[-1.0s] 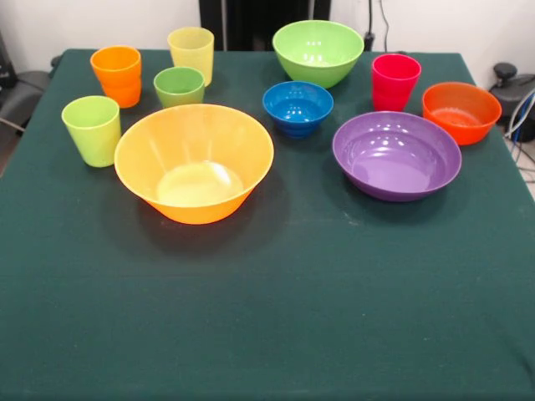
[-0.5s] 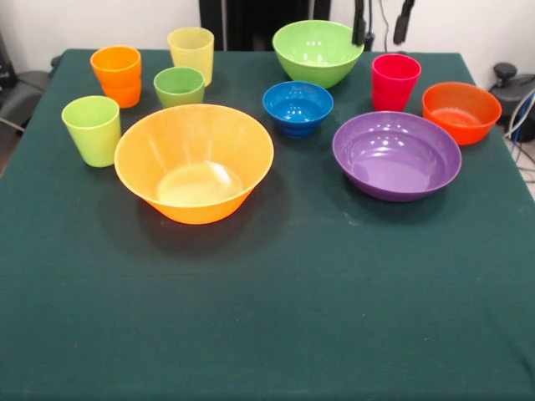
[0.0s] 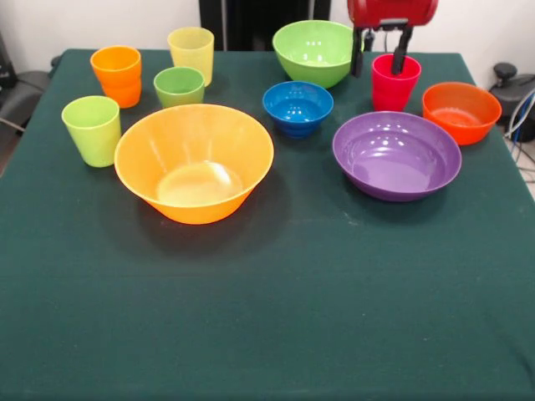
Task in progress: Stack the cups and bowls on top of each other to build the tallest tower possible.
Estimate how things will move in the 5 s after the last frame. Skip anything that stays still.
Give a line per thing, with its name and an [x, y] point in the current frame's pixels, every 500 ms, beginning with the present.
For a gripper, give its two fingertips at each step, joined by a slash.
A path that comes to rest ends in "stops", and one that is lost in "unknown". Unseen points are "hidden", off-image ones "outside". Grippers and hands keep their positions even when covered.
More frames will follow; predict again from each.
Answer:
large orange bowl: [194, 163] [194, 163] [194, 163] [194, 163] [194, 163] [194, 163] [194, 163] [188, 166] [182, 170] [182, 166] [180, 164]
gripper: [396, 72]/[366, 74] [395, 96]/[365, 98] [382, 115]/[351, 116] [345, 129]/[316, 129] [306, 145]/[277, 143] [283, 166]/[255, 164] [278, 170]/[251, 168] [260, 170]/[234, 167] [251, 172]/[225, 169] [256, 175]/[230, 172] [260, 178]/[233, 175]

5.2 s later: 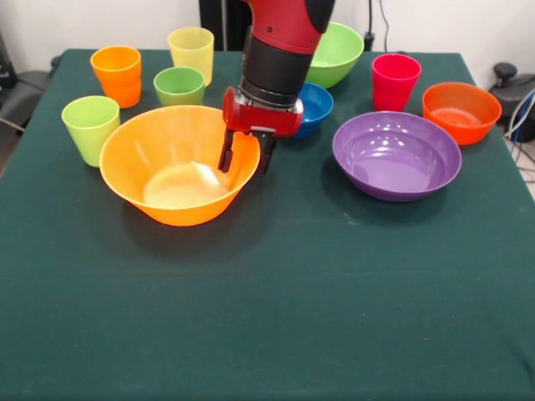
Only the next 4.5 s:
large orange bowl: [180, 165] [180, 165] [180, 165] [181, 164] [183, 160] [207, 153] [240, 140] [279, 131] [338, 111] [359, 90]
shallow purple bowl: [396, 156] [396, 156] [396, 156] [396, 156] [396, 156] [396, 156] [396, 156] [401, 156] [423, 153] [433, 152]
small blue bowl: [298, 109] [298, 109] [298, 109] [298, 109] [298, 109] [298, 109] [298, 108] [302, 106] [308, 101] [308, 100]
gripper: [259, 174]/[232, 171] [260, 167]/[233, 164] [265, 166]/[238, 163] [259, 163]/[243, 161] [248, 161]/[248, 161] [272, 150]/[272, 150] [306, 134]/[306, 134] [331, 115]/[331, 115] [398, 75]/[398, 75] [404, 45]/[404, 45]

